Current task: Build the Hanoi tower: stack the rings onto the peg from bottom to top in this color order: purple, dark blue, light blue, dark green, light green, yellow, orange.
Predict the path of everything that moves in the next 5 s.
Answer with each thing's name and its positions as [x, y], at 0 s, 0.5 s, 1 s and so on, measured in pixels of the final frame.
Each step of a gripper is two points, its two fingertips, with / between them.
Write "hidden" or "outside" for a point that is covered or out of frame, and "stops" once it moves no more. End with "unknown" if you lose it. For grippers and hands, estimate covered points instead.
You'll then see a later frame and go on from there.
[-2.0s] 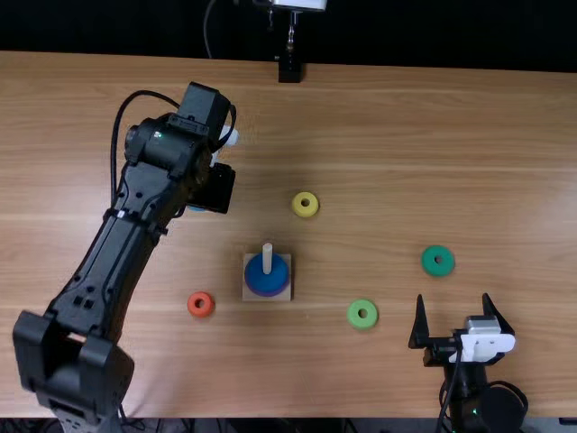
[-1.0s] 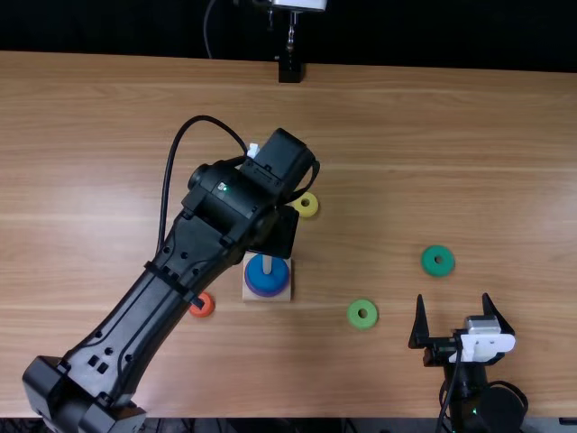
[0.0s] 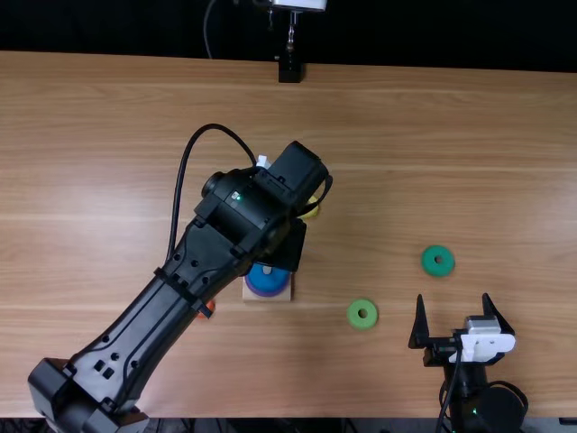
light blue ring: [265, 245] [267, 247] [267, 247] [267, 248] [267, 249] [267, 254] [267, 262] [267, 268] stops
robot's left gripper: [242, 241]/[285, 249] [244, 241]/[286, 250] [245, 240]/[287, 249] [245, 240]/[287, 249] [246, 242]/[287, 250] [244, 242]/[295, 252] [216, 211]/[276, 214] [145, 164]/[212, 157] [76, 246]/[144, 242] [83, 282]/[144, 280] [81, 289]/[141, 286]

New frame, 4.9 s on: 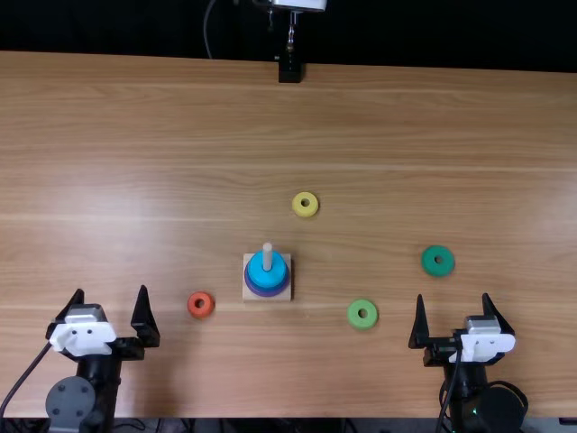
robot's right gripper: [421, 294]/[483, 292] [421, 294]/[483, 292] [421, 295]/[483, 292] [421, 295]/[483, 292] [421, 294]/[483, 292] [437, 287]/[507, 285] [448, 240]/[520, 237] [416, 248]/[473, 245] [418, 242]/[470, 248] [412, 248]/[462, 253] [409, 250]/[459, 256]

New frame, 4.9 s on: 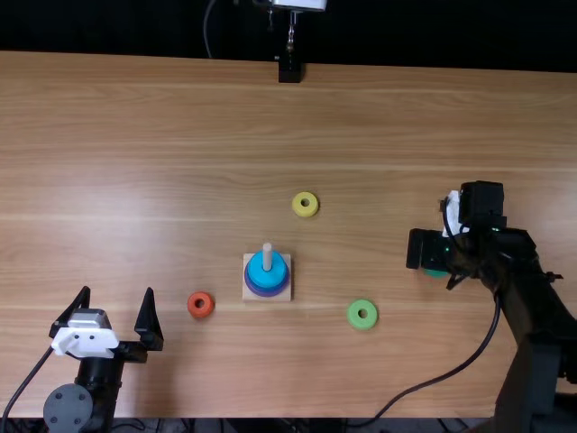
dark green ring: [437, 261] [438, 261] [439, 260] [437, 254] [406, 238] [373, 222] [323, 220] [296, 223] [279, 230] [271, 235] [268, 237]
robot's right gripper: [410, 249]/[460, 255] [409, 250]/[458, 256] [419, 252]/[452, 256] [421, 246]/[452, 250] [414, 241]/[447, 240] [355, 230]/[389, 216] [299, 231]/[331, 208] [273, 232]/[304, 206] [259, 241]/[289, 214] [251, 247]/[280, 220] [248, 249]/[276, 222]

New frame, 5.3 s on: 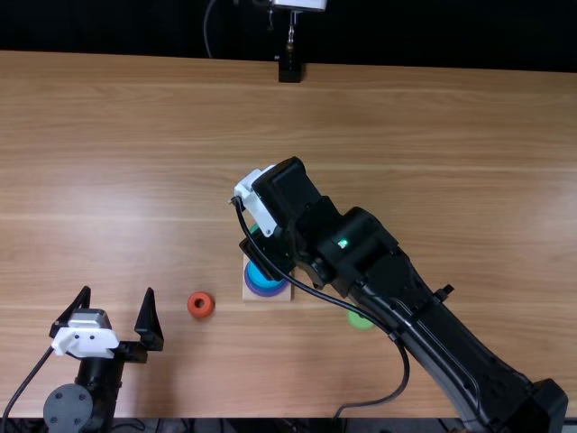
dark green ring: [266, 237] [264, 241] [262, 245] [263, 253] [264, 262] stops
robot's right gripper: [246, 248]/[274, 221] [244, 252]/[272, 225] [244, 259]/[271, 230] [236, 258]/[274, 219] [263, 182]/[317, 162] [304, 214]/[355, 193] [336, 289]/[385, 267] [342, 305]/[390, 284] [342, 307]/[390, 286] [335, 320]/[381, 296] [333, 332]/[378, 307]

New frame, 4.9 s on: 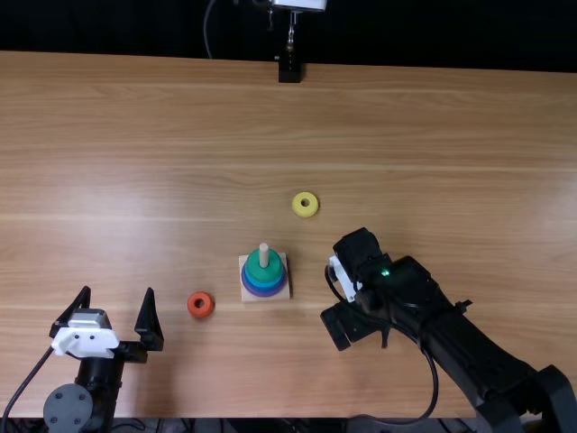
robot's right gripper: [333, 332]/[378, 307] [333, 333]/[378, 308] [333, 335]/[378, 310] [330, 328]/[374, 304] [332, 325]/[370, 304] [338, 321]/[364, 307] [327, 277]/[354, 262] [304, 242]/[333, 224] [279, 241]/[307, 220] [252, 251]/[279, 227] [248, 252]/[274, 229]

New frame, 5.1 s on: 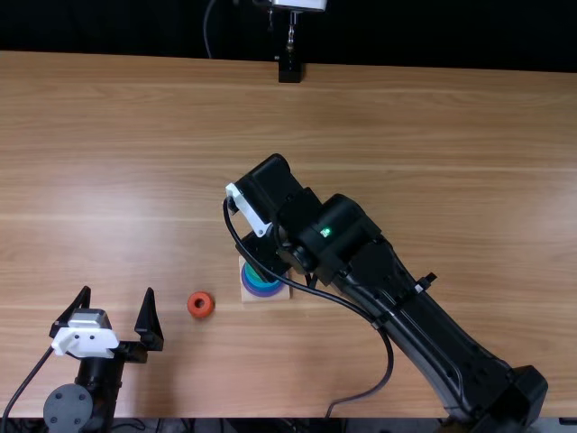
robot's right gripper: [248, 252]/[274, 229] [247, 253]/[273, 229] [243, 257]/[270, 232] [221, 227]/[262, 191] [268, 177]/[321, 151] [259, 189]/[310, 180] [269, 196]/[317, 188] [273, 200]/[320, 191] [272, 185]/[320, 176] [277, 192]/[324, 181] [287, 206]/[333, 193]

